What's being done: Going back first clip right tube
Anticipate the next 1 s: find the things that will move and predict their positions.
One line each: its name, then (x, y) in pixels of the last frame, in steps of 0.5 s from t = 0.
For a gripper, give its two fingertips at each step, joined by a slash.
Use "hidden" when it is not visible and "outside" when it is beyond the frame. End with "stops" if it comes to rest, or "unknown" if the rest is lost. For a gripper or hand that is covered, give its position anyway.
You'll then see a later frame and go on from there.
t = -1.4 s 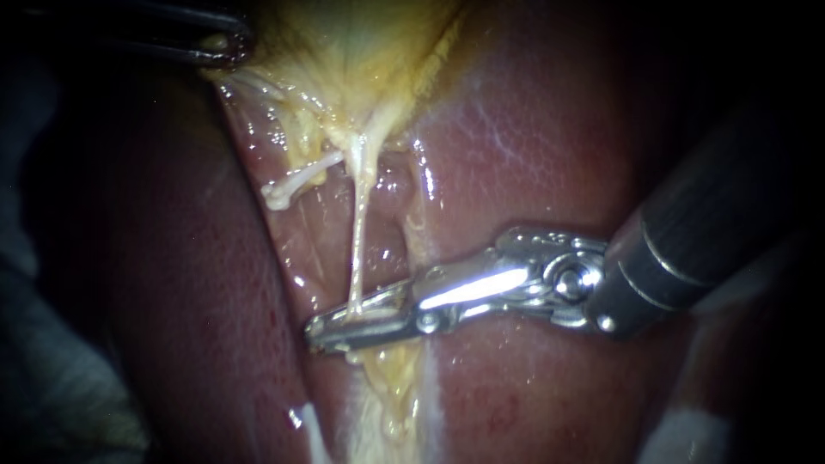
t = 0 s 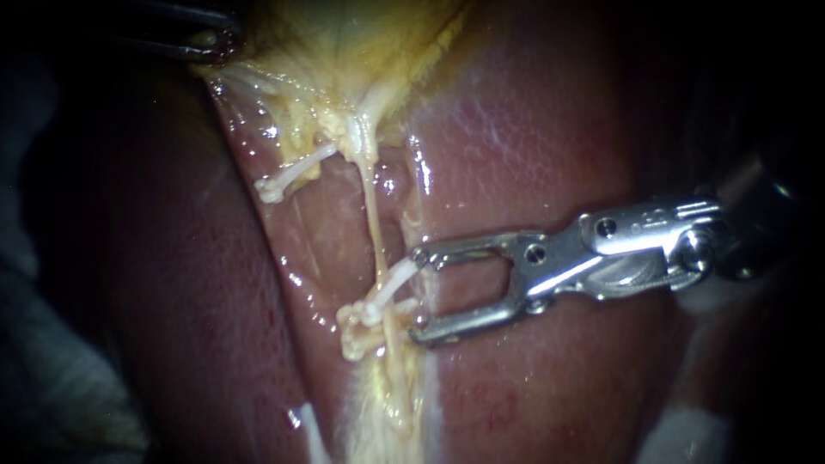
left gripper: (236, 36)/(231, 53) (237, 36)/(232, 53) (255, 48)/(249, 66)
right gripper: (416, 255)/(412, 334) (433, 235)/(421, 320) (504, 211)/(494, 296)

